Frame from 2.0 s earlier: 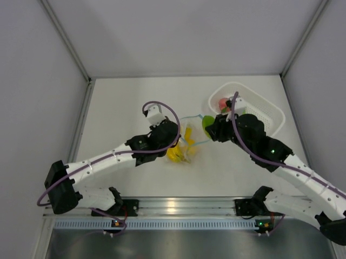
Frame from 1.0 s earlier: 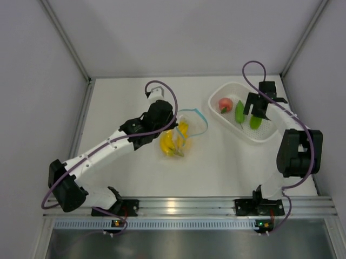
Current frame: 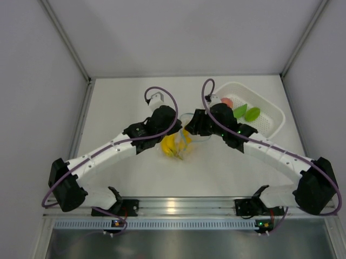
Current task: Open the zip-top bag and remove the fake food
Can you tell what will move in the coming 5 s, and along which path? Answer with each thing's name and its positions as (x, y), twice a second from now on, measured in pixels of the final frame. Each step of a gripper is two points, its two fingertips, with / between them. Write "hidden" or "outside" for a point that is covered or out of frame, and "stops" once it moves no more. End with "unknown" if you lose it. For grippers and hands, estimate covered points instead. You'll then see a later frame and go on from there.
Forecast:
clear zip-top bag with blue seal: (183, 136) (182, 137) (181, 140) (182, 141) (184, 141) (185, 140) (185, 140) (184, 140) (183, 138) (181, 137) (177, 140)
yellow lemon: (187, 147) (187, 148) (187, 148) (193, 143) (207, 128) (228, 114) (252, 123) (261, 127) stops
robot's left gripper: (180, 122)/(180, 122) (177, 124)/(177, 124) (176, 127)/(176, 127) (176, 128)/(176, 128) (175, 129)/(175, 129) (176, 130)/(176, 130) (175, 130)/(175, 130) (175, 130)/(175, 130) (177, 127)/(177, 127) (183, 126)/(183, 126) (180, 127)/(180, 127)
robot's right gripper: (186, 127)/(194, 127) (179, 138)/(191, 139) (177, 147)/(192, 147) (179, 149)/(191, 149) (184, 140)/(197, 139) (219, 115)/(233, 116) (256, 118)/(269, 123) (250, 120)/(268, 128) (216, 119)/(228, 123) (186, 136)/(192, 137) (172, 143)/(179, 145)

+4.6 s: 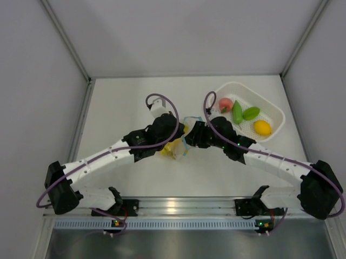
clear zip-top bag with blue seal: (181, 137) (176, 140) (168, 145) (160, 152) (160, 160) (171, 143) (178, 137) (181, 142) (184, 144) (186, 138) (186, 138)
yellow banana bunch: (172, 142) (171, 144) (161, 154) (154, 165) (155, 177) (166, 152) (175, 144) (178, 150) (180, 152) (183, 147) (184, 146)
robot's left gripper: (183, 126)/(183, 126) (177, 128)/(177, 128) (171, 129)/(171, 129) (163, 130)/(163, 130) (162, 136)/(162, 136) (164, 126)/(164, 126) (168, 130)/(168, 130) (171, 129)/(171, 129) (173, 128)/(173, 128) (178, 123)/(178, 123) (180, 123)/(180, 123)
robot's right gripper: (183, 139)/(189, 140) (170, 144)/(177, 145) (153, 142)/(161, 144) (148, 158)/(157, 157) (152, 175)/(159, 173) (160, 156)/(169, 154) (171, 148)/(184, 145) (177, 158)/(189, 153) (178, 160)/(189, 155) (177, 150)/(190, 144) (176, 152)/(188, 145)

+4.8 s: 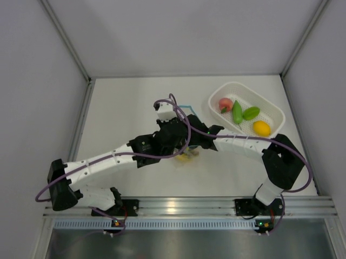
clear zip-top bag with blue seal: (185, 137) (187, 139) (188, 140) (189, 138) (192, 133) (195, 132) (198, 127) (209, 122) (214, 120) (212, 120) (209, 119)
yellow banana bunch: (183, 146) (185, 147) (187, 149) (187, 146) (189, 141) (191, 139) (194, 133) (202, 125) (204, 123) stops
robot's left gripper: (181, 122)/(181, 122) (180, 126)/(180, 126) (177, 127)/(177, 127) (189, 130)/(189, 130) (191, 128)/(191, 128) (193, 132)/(195, 133) (172, 127)/(192, 131) (168, 132)/(185, 137) (177, 141)/(191, 149) (191, 144)/(191, 144) (180, 135)/(180, 135)
robot's right gripper: (176, 151)/(186, 146) (181, 152)/(190, 147) (181, 156)/(190, 151) (178, 151)/(187, 148) (177, 141)/(185, 140) (178, 140)/(187, 140) (185, 135)/(193, 134) (199, 129)/(207, 128) (201, 132)/(207, 128) (202, 134)/(206, 129) (203, 130)/(210, 127)

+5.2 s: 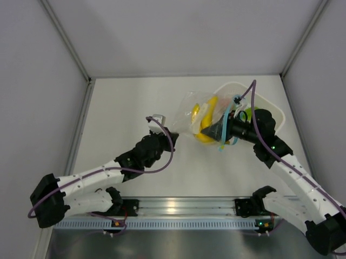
clear zip-top bag with blue seal: (208, 118) (204, 123) (198, 131) (197, 138) stops
yellow banana bunch: (206, 121) (205, 126) (199, 133) (197, 140) (200, 142) (202, 141) stops
robot's left gripper: (176, 133)/(176, 133) (170, 134)/(170, 134) (166, 145)/(166, 145) (166, 150)/(166, 150) (156, 148)/(169, 145) (186, 137)/(199, 139) (197, 143)/(209, 147) (199, 149)/(213, 155) (193, 148)/(206, 152) (195, 149)/(208, 154) (196, 149)/(210, 153)
robot's right gripper: (203, 130)/(209, 127) (202, 134)/(208, 132) (194, 144)/(200, 143) (193, 146)/(203, 148) (198, 145)/(202, 146) (199, 144)/(204, 145) stops

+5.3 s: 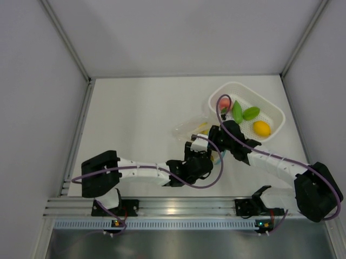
clear zip-top bag with blue seal: (199, 136) (198, 137) (195, 135) (194, 135) (193, 136) (192, 136) (191, 138) (190, 141) (191, 145) (191, 149) (194, 156)
yellow banana bunch: (204, 142) (204, 142) (203, 141) (201, 142) (200, 142) (200, 142) (198, 145) (196, 149) (193, 155) (190, 161) (191, 165)
robot's left gripper: (195, 149)/(207, 152) (198, 149)/(198, 149) (192, 150)/(192, 150) (194, 151)/(194, 151) (194, 152)/(194, 152) (190, 152)/(190, 152) (185, 154)/(185, 154) (177, 152)/(177, 152) (175, 147)/(175, 147) (165, 143)/(165, 143) (168, 143)/(168, 143)
robot's right gripper: (201, 143)/(206, 144) (200, 143)/(205, 145) (200, 152)/(208, 153) (197, 158)/(204, 156) (200, 156)/(204, 154) (199, 156)/(203, 154) (197, 156)/(201, 155) (196, 164)/(199, 163) (196, 172)/(199, 170) (192, 175)/(193, 173) (187, 173)/(188, 172)

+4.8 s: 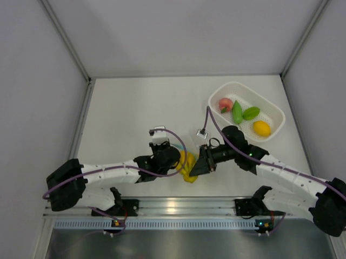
clear zip-top bag with blue seal: (191, 152) (197, 161) (191, 155) (184, 149) (180, 141) (178, 140) (176, 137) (175, 135) (174, 131) (170, 121) (165, 119)
yellow banana bunch: (189, 165) (194, 166) (189, 159) (182, 157) (183, 150) (180, 152) (179, 150) (178, 147) (177, 143) (182, 128) (193, 113)
robot's left gripper: (166, 143)/(166, 143) (173, 146)/(173, 146) (164, 146)/(164, 146) (155, 146)/(155, 146) (155, 142)/(155, 142) (156, 144)/(156, 144) (161, 145)/(161, 145) (172, 145)/(172, 145) (157, 140)/(157, 140) (151, 136)/(151, 136) (141, 134)/(141, 134)
robot's right gripper: (189, 174)/(190, 173) (185, 169)/(185, 168) (180, 161)/(181, 159) (176, 160)/(178, 158) (186, 154)/(189, 152) (181, 157)/(183, 154) (182, 160)/(182, 157) (182, 159)/(182, 157) (182, 149)/(182, 147) (186, 136)/(186, 133) (197, 118)/(198, 115)

